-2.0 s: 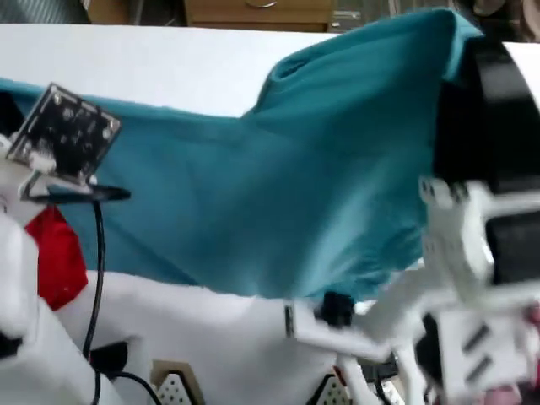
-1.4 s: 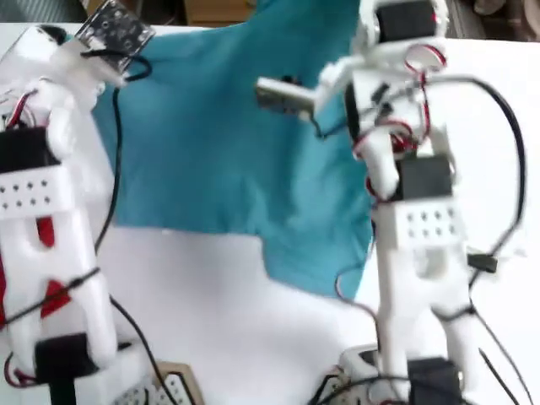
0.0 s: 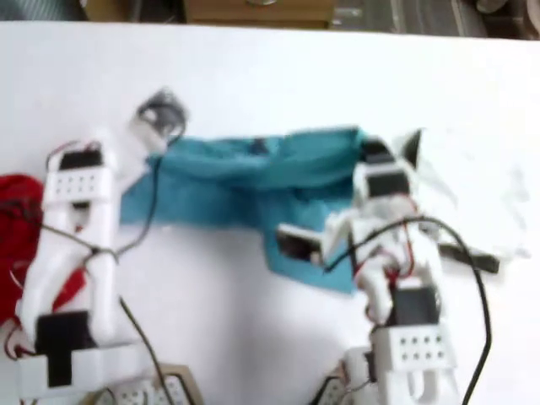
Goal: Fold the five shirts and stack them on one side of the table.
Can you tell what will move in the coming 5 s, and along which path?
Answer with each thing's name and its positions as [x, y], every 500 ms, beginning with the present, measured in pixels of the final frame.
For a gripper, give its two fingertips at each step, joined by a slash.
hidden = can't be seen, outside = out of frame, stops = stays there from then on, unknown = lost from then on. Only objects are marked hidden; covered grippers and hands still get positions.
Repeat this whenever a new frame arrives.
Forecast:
left gripper: [145, 160]/[138, 157] [138, 201]/[131, 197] [140, 213]/[132, 209] [139, 215]/[122, 205] [134, 199]/[105, 186] [139, 172]/[103, 161] [158, 168]/[124, 160] [148, 162]/[123, 157] [145, 161]/[126, 158] [145, 163]/[131, 160] [146, 166]/[134, 164]
right gripper: [364, 140]/[374, 138] [361, 210]/[371, 208] [368, 222]/[378, 221] [368, 221]/[378, 220] [371, 207]/[394, 199] [383, 171]/[426, 156] [378, 151]/[424, 137] [351, 169]/[391, 155] [342, 170]/[378, 159] [343, 158]/[375, 149] [318, 173]/[337, 167]

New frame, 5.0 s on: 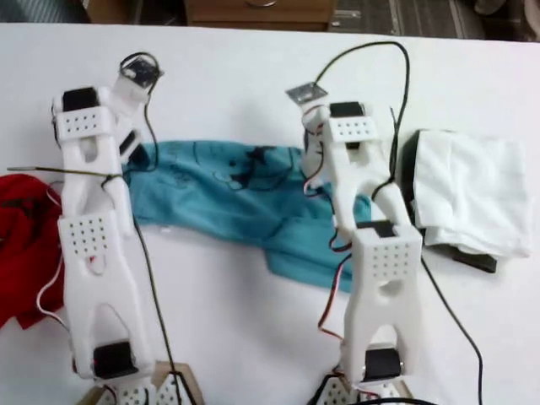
left gripper: [146, 166]/[134, 164] [147, 167]/[135, 164] [147, 167]/[134, 165] [148, 153]/[121, 152] [158, 164]/[116, 161] [163, 208]/[123, 198] [146, 216]/[109, 201] [146, 188]/[110, 179] [152, 179]/[121, 174] [158, 171]/[130, 170] [158, 171]/[130, 170]
right gripper: [318, 173]/[337, 167] [322, 164]/[336, 160] [325, 162]/[338, 159] [330, 156]/[352, 151] [352, 146]/[384, 141] [384, 143]/[417, 141] [391, 146]/[425, 142] [385, 159]/[416, 147] [354, 223]/[377, 200] [323, 278]/[339, 248] [304, 281]/[320, 255]

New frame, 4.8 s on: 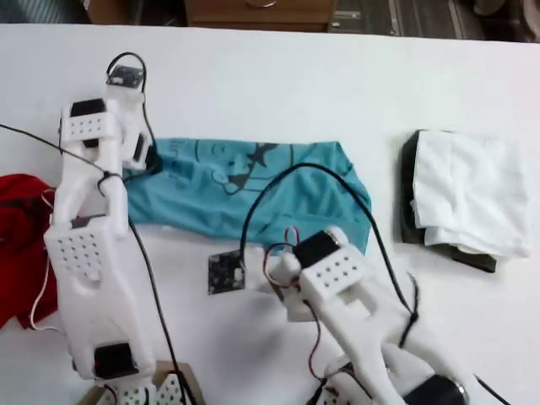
right gripper: [304, 289]/[321, 262] [304, 268]/[320, 246] [304, 256]/[316, 240] [304, 248]/[312, 237] [305, 236]/[316, 218] [300, 240]/[313, 215] [287, 251]/[299, 226] [289, 254]/[301, 229] [292, 255]/[302, 235] [296, 255]/[303, 243] [305, 243]/[311, 235]

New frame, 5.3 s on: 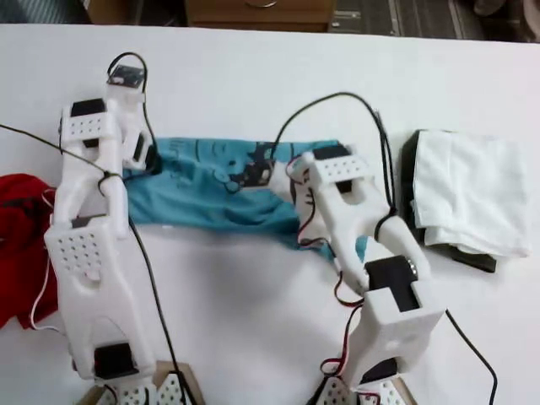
teal printed shirt: [254, 191] [250, 181] [242, 170] [244, 172] [243, 165] [244, 170] stops
right gripper: [316, 226]/[322, 218] [312, 180]/[318, 171] [308, 146]/[314, 138] [306, 152]/[312, 144] [310, 130]/[317, 123] [310, 148]/[319, 137] [320, 142]/[335, 122] [324, 160]/[338, 138] [327, 173]/[340, 150] [320, 164]/[335, 142] [315, 158]/[329, 139]

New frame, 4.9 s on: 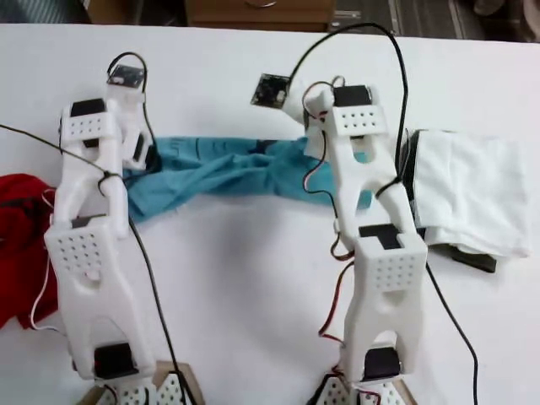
right gripper: [316, 157]/[331, 138] [310, 161]/[323, 144] [304, 166]/[314, 150] [298, 168]/[307, 154] [296, 163]/[303, 152] [294, 157]/[301, 148] [291, 147]/[297, 138] [284, 145]/[294, 131] [295, 151]/[309, 132] [316, 153]/[331, 134] [321, 144]/[337, 125]

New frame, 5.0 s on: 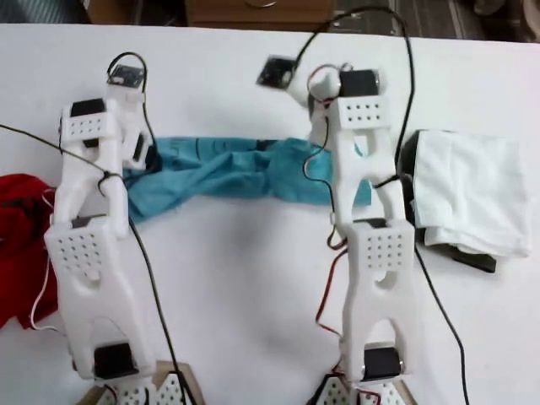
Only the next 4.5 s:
teal printed shirt: [246, 171] [246, 171] [246, 171] [246, 171] [246, 171] [246, 171] [246, 171] [246, 172] [237, 174] [224, 175]
left gripper: [158, 171]/[130, 170] [160, 170]/[130, 168] [159, 175]/[126, 172] [153, 170]/[118, 166] [141, 149]/[103, 150] [129, 170]/[94, 171] [143, 177]/[111, 174] [146, 179]/[122, 174] [135, 181]/[123, 178] [116, 180]/[108, 178]
right gripper: [321, 144]/[337, 125] [306, 143]/[329, 122] [360, 162]/[392, 139] [412, 219]/[446, 193] [409, 245]/[442, 220] [407, 246]/[440, 220] [407, 246]/[440, 220] [408, 248]/[442, 222] [412, 253]/[446, 227] [413, 256]/[447, 230]

